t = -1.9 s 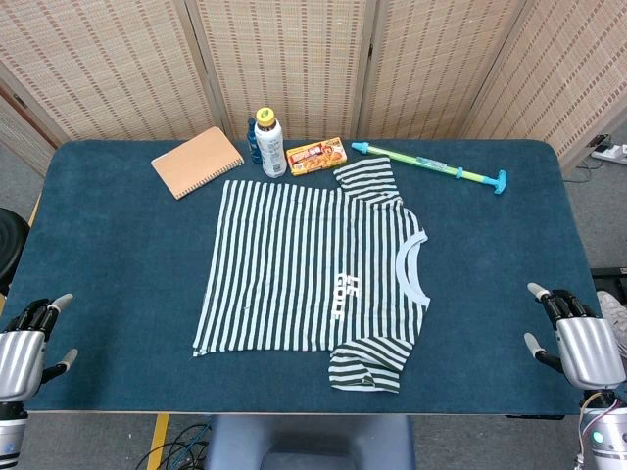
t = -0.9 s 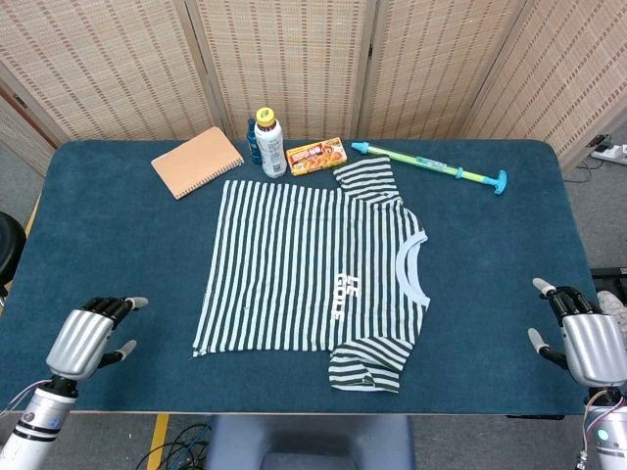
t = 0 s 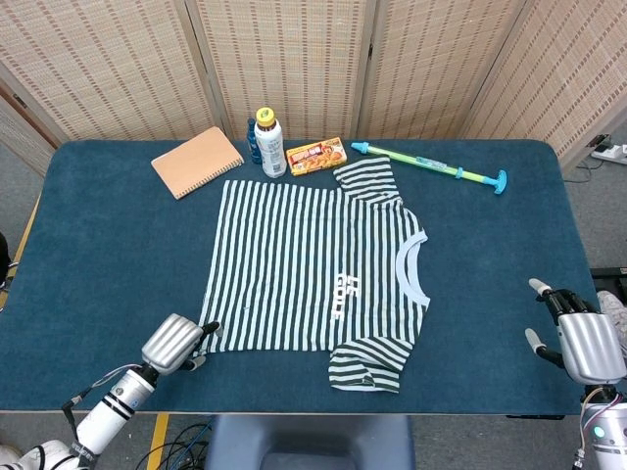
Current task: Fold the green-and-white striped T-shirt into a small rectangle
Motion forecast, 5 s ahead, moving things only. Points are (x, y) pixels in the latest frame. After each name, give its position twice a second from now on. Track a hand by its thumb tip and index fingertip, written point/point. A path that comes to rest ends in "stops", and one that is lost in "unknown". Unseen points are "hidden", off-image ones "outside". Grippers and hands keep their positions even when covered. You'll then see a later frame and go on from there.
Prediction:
left robot hand: (204, 359)/(220, 332) (215, 355)/(231, 329) (218, 351)/(232, 324) (219, 347)/(232, 327) (221, 345)/(233, 329) (223, 344)/(234, 332) (226, 340)/(234, 335) stops
right robot hand: (527, 331)/(531, 281) (531, 330)/(535, 280) (533, 331)/(538, 281) (532, 332)/(537, 282) (534, 333)/(538, 283) (536, 333)/(541, 284) (534, 334)/(540, 285) (524, 332)/(527, 284) (447, 343)/(437, 305) (413, 363)/(403, 337) (407, 359)/(396, 338)

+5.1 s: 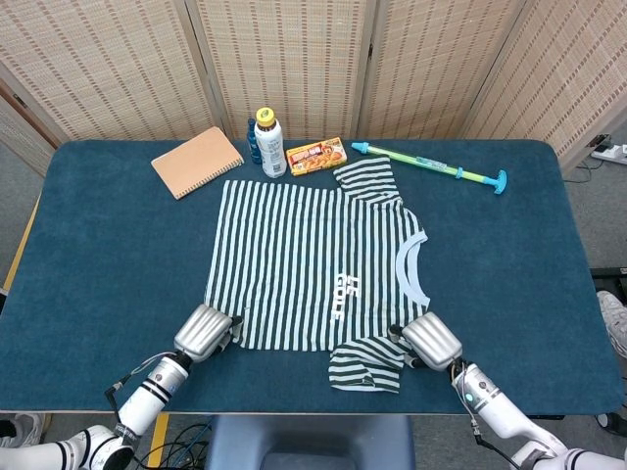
green-and-white striped T-shirt: (315, 272) (315, 272) (315, 272) (314, 276) (307, 291) (301, 312) (299, 333) (299, 346) (301, 335) (301, 327) (302, 320)
left robot hand: (230, 337)/(236, 334) (229, 336)/(235, 333) (228, 336)/(234, 333) (218, 341)/(223, 336) (190, 353)/(195, 347) (169, 379)/(174, 372) (157, 406)/(162, 399) (154, 425)/(159, 418) (165, 395)/(171, 389) (193, 350)/(199, 345) (206, 321)/(211, 315)
right robot hand: (406, 358)/(394, 338) (404, 355)/(393, 340) (401, 351)/(389, 340) (399, 360)/(386, 346) (401, 374)/(386, 359) (415, 395)/(400, 380) (429, 413)/(414, 397) (437, 426)/(421, 411) (427, 405)/(411, 393) (410, 376)/(396, 362) (395, 345)/(384, 333)

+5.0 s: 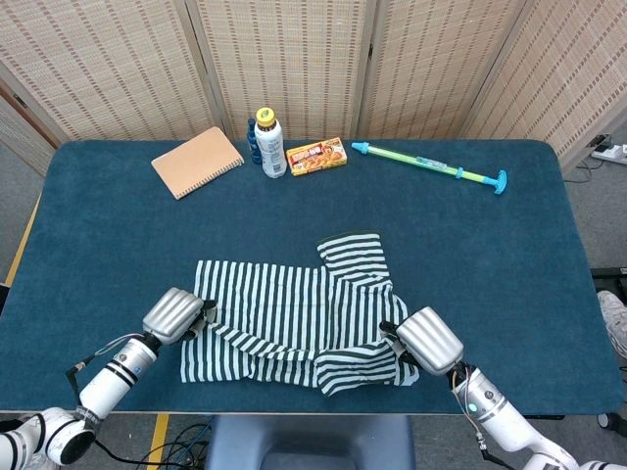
green-and-white striped T-shirt: (302, 320) (303, 315) (303, 312) (302, 307) stops
left robot hand: (206, 322)/(211, 316) (208, 305)/(213, 298) (212, 295)/(218, 288) (206, 282)/(212, 275) (204, 280)/(209, 272) (204, 279)/(213, 262) (201, 276)/(216, 235) (197, 273)/(210, 228) (192, 271)/(202, 224) (189, 273)/(200, 226) (186, 276)/(196, 229)
right robot hand: (396, 347)/(384, 334) (390, 327)/(378, 314) (390, 316)/(379, 303) (389, 305)/(378, 291) (385, 301)/(375, 287) (387, 299)/(377, 284) (391, 293)/(381, 273) (390, 287)/(377, 259) (392, 283)/(375, 249) (398, 302)/(379, 260) (398, 337)/(380, 309)

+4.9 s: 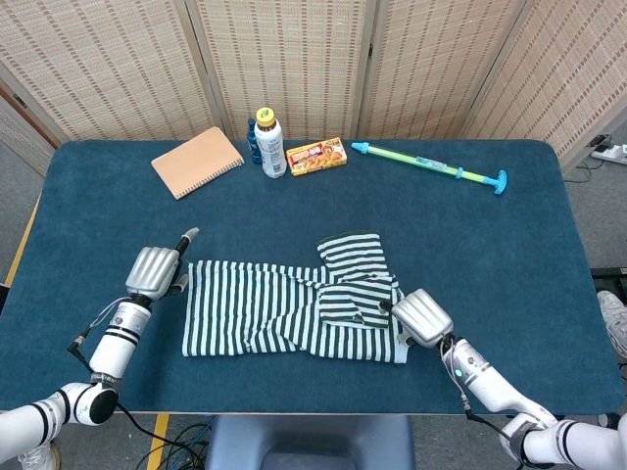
left robot hand: (187, 276)/(197, 229) (181, 276)/(190, 230) (180, 277)/(189, 231) (176, 275)/(184, 228) (171, 280)/(178, 231) (166, 284)/(172, 236) (161, 288)/(167, 240) (161, 291)/(166, 242) stops
right robot hand: (400, 338)/(381, 309) (390, 332)/(375, 309) (384, 329)/(372, 312) (381, 305)/(373, 293) (377, 266)/(371, 252) (374, 244)/(368, 229) (369, 240)/(361, 215) (366, 241)/(356, 216) (365, 244)/(356, 226) (366, 247)/(359, 232) (368, 249)/(362, 233)

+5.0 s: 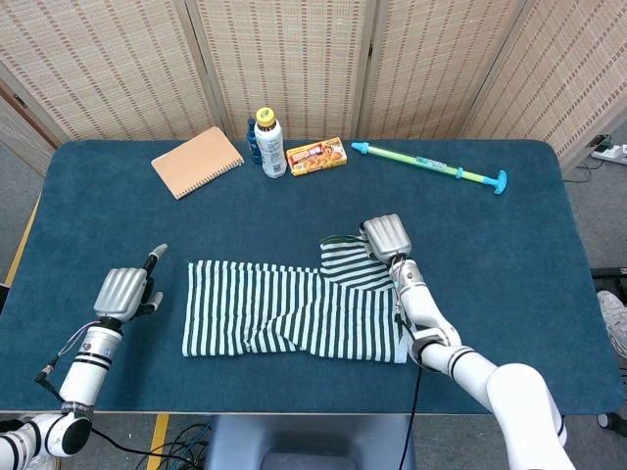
left robot hand: (161, 293)/(166, 246) (161, 292)/(166, 244) (163, 293)/(168, 245) (165, 293)/(170, 246) (164, 293)/(169, 245) (162, 294)/(167, 246) (161, 298)/(167, 250) (164, 299)/(170, 252) (165, 299)/(173, 253) (166, 310)/(184, 270) (179, 307)/(199, 280)
right robot hand: (368, 249)/(362, 233) (369, 266)/(362, 252) (383, 296)/(375, 282) (387, 311)/(368, 286) (378, 319)/(354, 291) (359, 287)/(346, 270) (360, 282)/(349, 266) (369, 302)/(360, 287) (378, 301)/(367, 285) (412, 286)/(400, 267) (436, 301)/(424, 281)

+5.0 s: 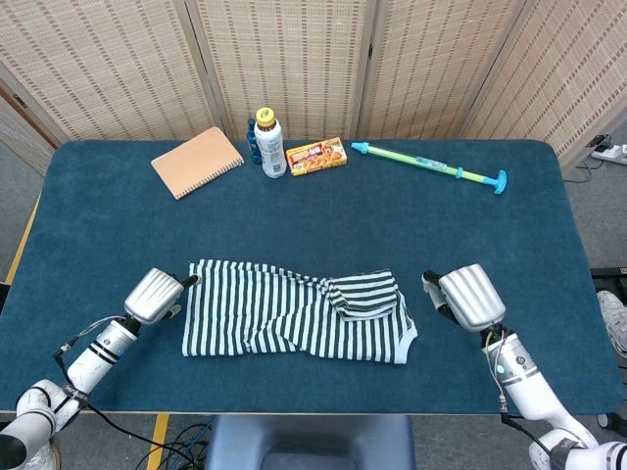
green-and-white striped T-shirt: (297, 312) (297, 312) (297, 312) (297, 312) (297, 312) (297, 312) (296, 312) (270, 312) (220, 309) (231, 309) (251, 308)
left robot hand: (179, 307)/(199, 280) (184, 310)/(205, 286) (190, 310)/(212, 286) (194, 310)/(213, 289) (197, 309)/(210, 293) (200, 308)/(210, 296) (193, 305)/(204, 294) (155, 304)/(165, 291) (108, 299)/(115, 288) (145, 294)/(153, 284) (203, 284)/(210, 274)
right robot hand: (436, 301)/(424, 281) (440, 304)/(428, 284) (442, 304)/(430, 285) (443, 305)/(431, 285) (443, 305)/(431, 286) (443, 305)/(431, 286) (442, 305)/(430, 286) (442, 306)/(430, 287) (440, 306)/(428, 287) (449, 305)/(437, 286) (462, 304)/(452, 284)

